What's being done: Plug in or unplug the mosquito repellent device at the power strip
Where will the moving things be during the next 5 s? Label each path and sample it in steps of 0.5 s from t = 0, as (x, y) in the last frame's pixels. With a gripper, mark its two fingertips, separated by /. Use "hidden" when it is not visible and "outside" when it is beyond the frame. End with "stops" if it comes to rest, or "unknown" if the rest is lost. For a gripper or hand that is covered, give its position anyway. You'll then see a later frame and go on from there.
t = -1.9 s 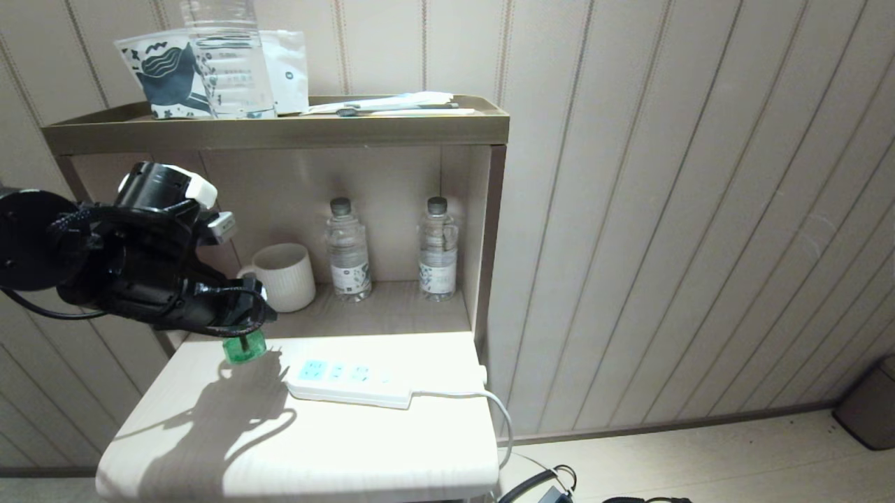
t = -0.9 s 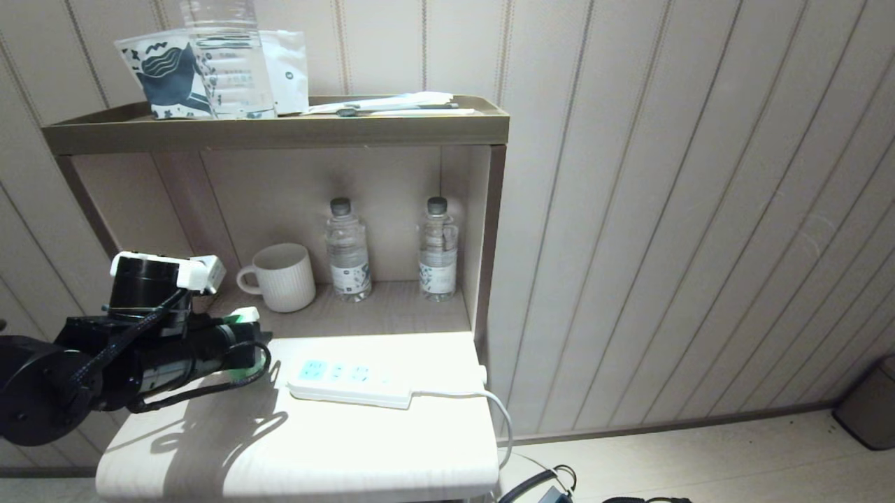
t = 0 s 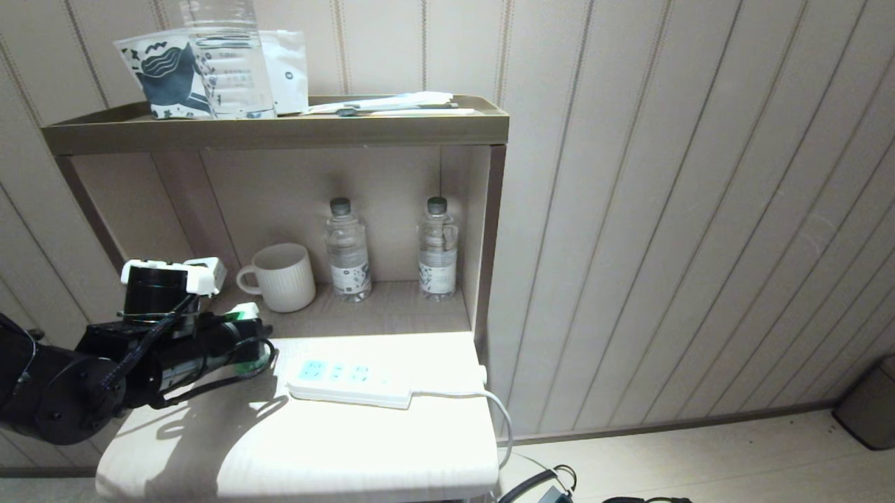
robot's left gripper: (234, 337)/(270, 333) (221, 328)/(258, 326) (225, 334)/(261, 332) (215, 334)/(269, 330) (203, 333)/(267, 324) (206, 338)/(273, 327) (204, 333)/(272, 320) (201, 329)/(269, 314) (197, 329)/(266, 313) stops

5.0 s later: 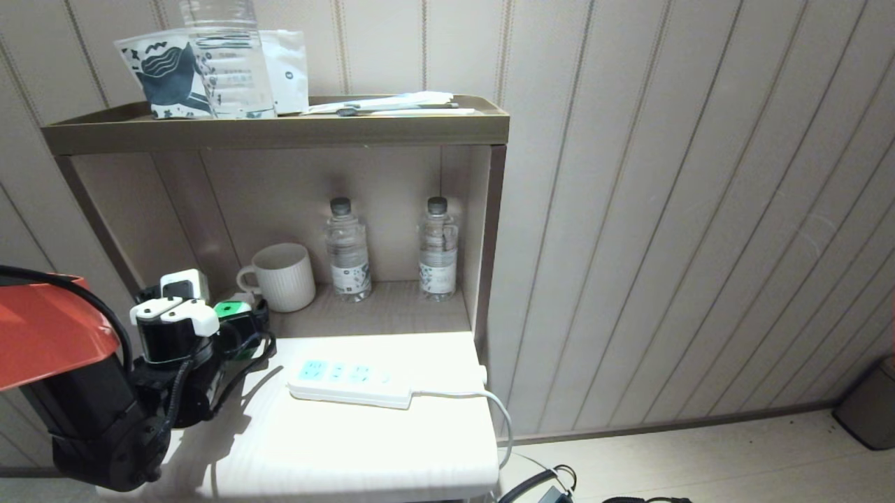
green mosquito repellent device: (235, 328) (232, 327) (221, 328) (203, 336) (186, 315) (186, 310) (206, 323) (235, 338) (263, 352) (278, 351) (278, 355)
robot's left gripper: (198, 324)/(266, 307) (202, 322)/(258, 308) (208, 320)/(246, 310) (188, 332)/(228, 325) (176, 307)/(217, 305) (190, 305)/(229, 307) (213, 320)/(250, 329) (247, 354)/(279, 367) (265, 349)/(296, 362) (281, 353)/(313, 367) (280, 355)/(311, 370)

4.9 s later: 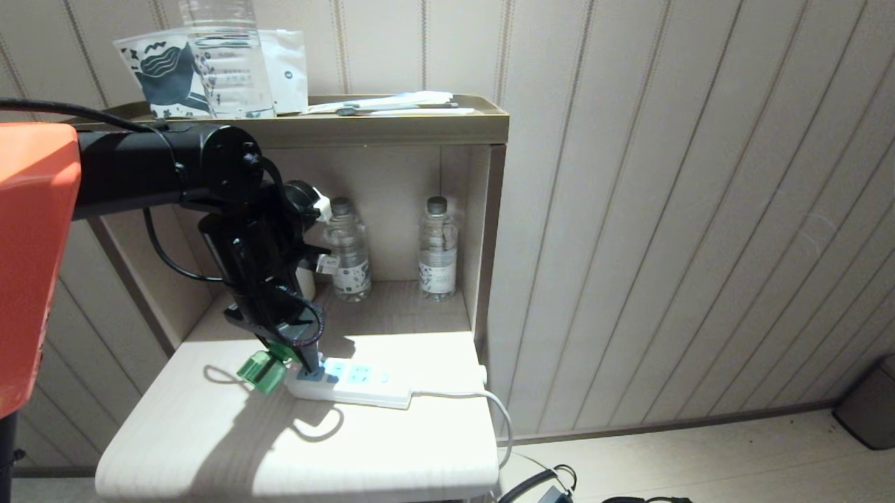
green mosquito repellent device: (278, 355) (277, 354) (266, 350) (259, 345) (246, 312) (232, 318) (214, 327) (216, 329) (218, 330) (219, 334) (220, 338)
robot's left gripper: (279, 355)/(311, 370) (277, 353)/(308, 368) (268, 349)/(299, 364) (260, 344)/(293, 357) (246, 314)/(282, 312) (233, 323)/(266, 322) (215, 324)/(249, 325) (205, 315)/(241, 310) (209, 327)/(244, 319) (211, 334)/(247, 326) (203, 342)/(251, 332)

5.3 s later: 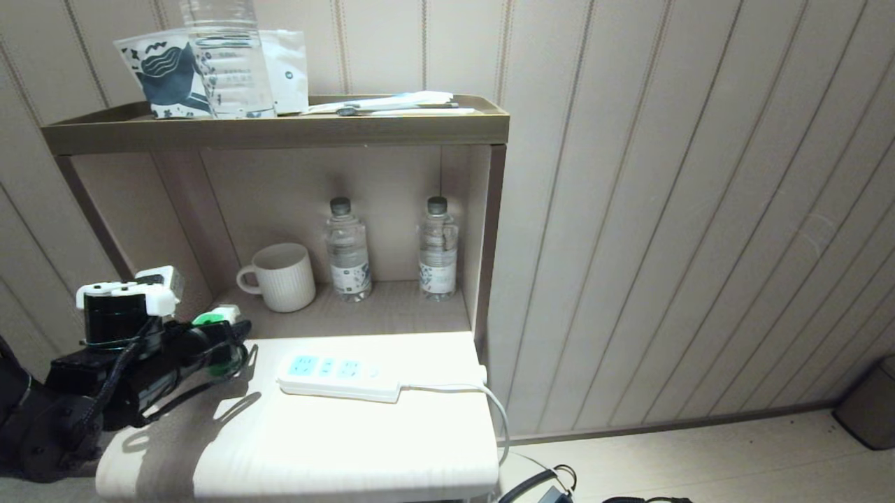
green mosquito repellent device: (221, 340) (223, 338) (224, 338) (222, 338) (222, 334) (222, 328) (220, 327) (210, 323) (197, 314) (178, 297) (152, 308)
robot's left gripper: (192, 340)/(250, 328) (182, 320)/(248, 306) (182, 325)/(253, 309) (182, 322)/(254, 304) (176, 334)/(248, 315) (185, 323)/(254, 305) (194, 319)/(242, 307) (196, 315)/(237, 305) (180, 305)/(223, 302) (177, 277)/(221, 277) (158, 308)/(198, 321)

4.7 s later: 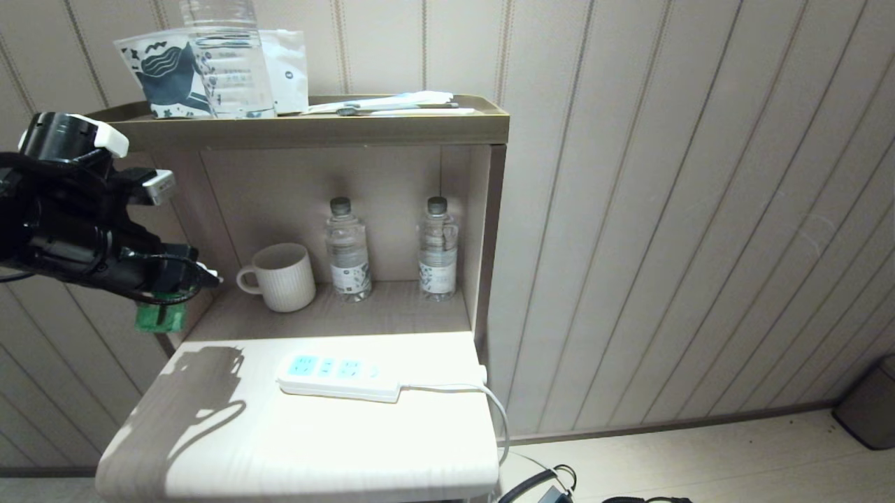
green mosquito repellent device: (168, 296) (138, 318) (197, 337) (229, 355) (250, 345) (270, 335) (273, 328) (249, 330) (221, 333) (216, 339) (218, 346)
white power strip: (338, 377) (338, 377) (338, 377) (338, 377) (338, 377) (338, 377) (338, 377) (323, 376) (305, 375) stops
robot's left gripper: (173, 283)/(216, 287) (157, 304)/(194, 320) (212, 332)/(251, 340) (238, 350)/(282, 354) (253, 342)/(295, 348) (267, 336)/(309, 338) (268, 325)/(310, 323) (264, 326)/(305, 324) (233, 330)/(273, 332) (207, 340)/(246, 347) (215, 344)/(255, 352)

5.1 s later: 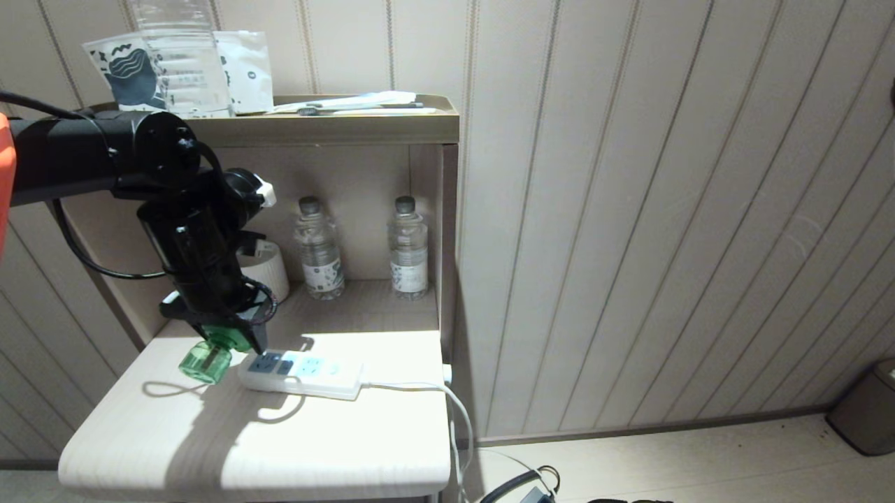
green mosquito repellent device: (218, 347) (230, 350) (239, 353) (239, 347) (231, 344) (229, 349) (231, 351) stops

